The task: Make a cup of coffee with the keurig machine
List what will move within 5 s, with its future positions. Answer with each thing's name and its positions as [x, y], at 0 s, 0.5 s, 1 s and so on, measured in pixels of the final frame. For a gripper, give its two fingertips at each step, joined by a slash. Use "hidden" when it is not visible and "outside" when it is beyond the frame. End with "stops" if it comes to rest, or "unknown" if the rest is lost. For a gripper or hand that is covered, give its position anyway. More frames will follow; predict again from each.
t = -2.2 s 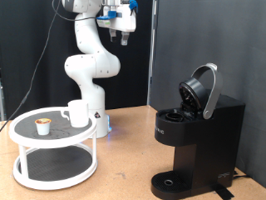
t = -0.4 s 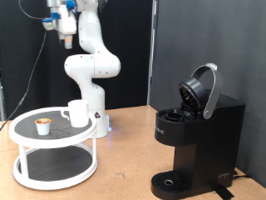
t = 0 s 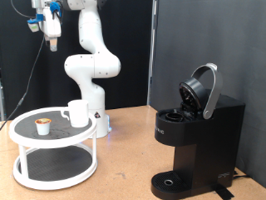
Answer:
white coffee pod with orange top: [43, 126] [43, 126] [43, 126] [43, 126] [43, 126] [43, 126] [43, 126] [42, 123] [42, 112] [45, 102] [62, 93]
gripper: [50, 46]/[53, 50] [47, 50]/[50, 54] [44, 76]/[47, 81] [41, 97]/[44, 103] [39, 110]/[42, 117] [40, 118]/[43, 125] [40, 121]/[43, 129] [40, 122]/[42, 126] [37, 105]/[38, 109] [42, 99]/[44, 103] [67, 86]/[69, 89]

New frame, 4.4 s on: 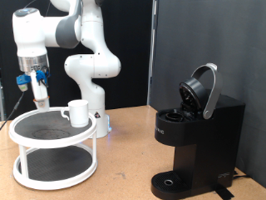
white coffee pod with orange top: [42, 104] [59, 95] [76, 86] [103, 74] [116, 72] [138, 66] [160, 63] [170, 64] [168, 80] [169, 92] [170, 103]
gripper: [39, 101]/[41, 105] [63, 87]/[65, 91] [73, 84]/[76, 87] [99, 73]/[102, 75] [112, 71]/[114, 74] [135, 65]/[138, 67] [156, 63]/[160, 64] [165, 63]/[170, 64] [164, 78]/[168, 79] [165, 95]/[169, 97] [166, 104]/[171, 107]

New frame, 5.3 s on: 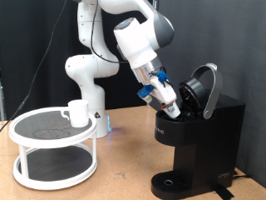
white coffee pod with orange top: [171, 110] [173, 112] [174, 112] [174, 112] [175, 118] stops
gripper: [167, 107]/[171, 110] [166, 109]/[172, 113] [164, 101]/[173, 105] [161, 101]/[169, 105] [161, 104]/[170, 109] [163, 102]/[170, 106] [162, 96]/[169, 100] [164, 74]/[172, 76] [162, 61]/[170, 61] [169, 54]/[177, 56] [189, 49]/[201, 50]

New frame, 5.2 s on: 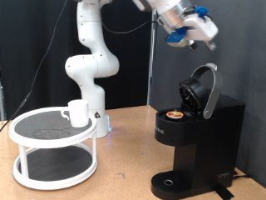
black Keurig lid with silver handle: [200, 92] [200, 92] [200, 92] [200, 92] [200, 92] [200, 92] [195, 92] [190, 95] [186, 98] [183, 103] [182, 106]
gripper: [197, 48]/[210, 49] [215, 51]/[229, 52] [220, 55]/[235, 56] [223, 58]/[230, 59] [223, 67]/[224, 67] [218, 67]/[218, 67] [210, 69]/[210, 69] [197, 73]/[197, 73] [187, 75]/[187, 75] [178, 91]/[178, 91] [175, 96]/[175, 96]

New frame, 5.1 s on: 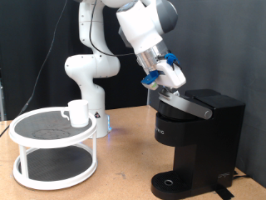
gripper: [175, 96]/[175, 96] [177, 93]/[177, 93] [174, 95]/[174, 95] [171, 99]/[171, 99] [169, 103]/[169, 103] [167, 106]/[167, 106] [172, 99]/[172, 99] [166, 96]/[166, 96] [150, 94]/[150, 94] [143, 92]/[143, 92] [131, 80]/[131, 80]

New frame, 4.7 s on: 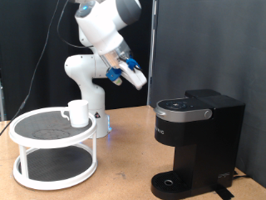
gripper: [138, 88]/[138, 88] [124, 75]/[124, 75] [118, 71]/[118, 71] [95, 72]/[95, 72] [88, 72]/[88, 72] [70, 68]/[70, 68] [58, 66]/[58, 66] [54, 76]/[54, 77] [54, 88]/[57, 92] [57, 101]/[61, 107] [60, 107]/[64, 113]

